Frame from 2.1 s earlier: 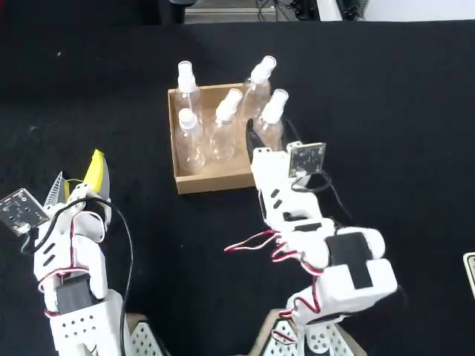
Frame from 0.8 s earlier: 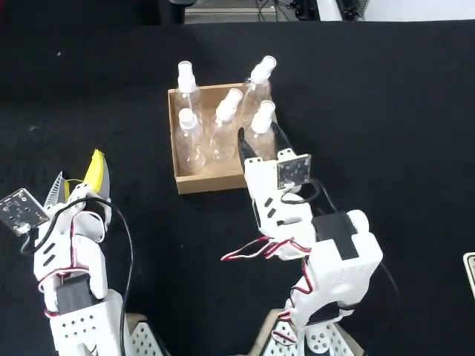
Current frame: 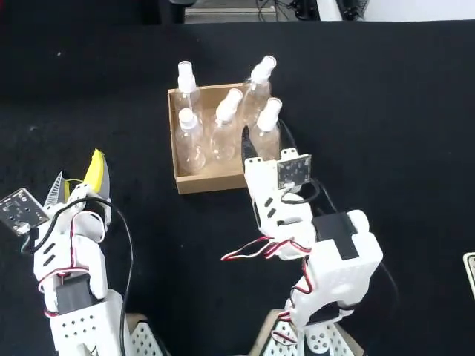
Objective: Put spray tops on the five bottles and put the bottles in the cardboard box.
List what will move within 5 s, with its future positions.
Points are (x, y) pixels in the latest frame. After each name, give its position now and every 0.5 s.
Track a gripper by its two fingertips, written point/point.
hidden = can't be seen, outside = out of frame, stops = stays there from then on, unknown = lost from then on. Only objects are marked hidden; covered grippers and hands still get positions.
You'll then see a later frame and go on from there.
left gripper: (62, 172)/(96, 150) (62, 172)/(96, 150) (62, 172)/(96, 150) (62, 172)/(97, 150) (62, 172)/(97, 150) (62, 172)/(97, 150) (62, 172)/(97, 150) (62, 172)/(97, 150) (62, 171)/(89, 154) (63, 172)/(79, 162) (64, 174)/(69, 171)
right gripper: (246, 125)/(278, 119) (246, 125)/(278, 119) (248, 125)/(289, 118) (248, 125)/(293, 118) (248, 126)/(292, 118) (247, 127)/(291, 118) (250, 132)/(294, 124) (253, 139)/(299, 131) (266, 137)/(291, 132) (301, 124)/(316, 120) (341, 108)/(351, 105)

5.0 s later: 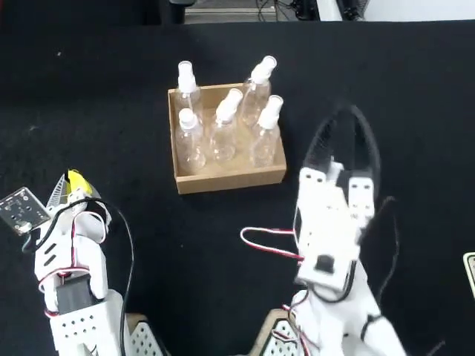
left gripper: (64, 174)/(69, 171) (64, 174)/(69, 171) (69, 181)/(74, 179) (78, 198)/(83, 196) (90, 220)/(94, 219) (99, 238)/(103, 237) stops
right gripper: (341, 108)/(351, 105) (378, 156)/(396, 161) (341, 129)/(356, 131) (326, 145)/(337, 146) (332, 198)/(340, 199) (335, 240)/(341, 241) (327, 239)/(333, 240) stops

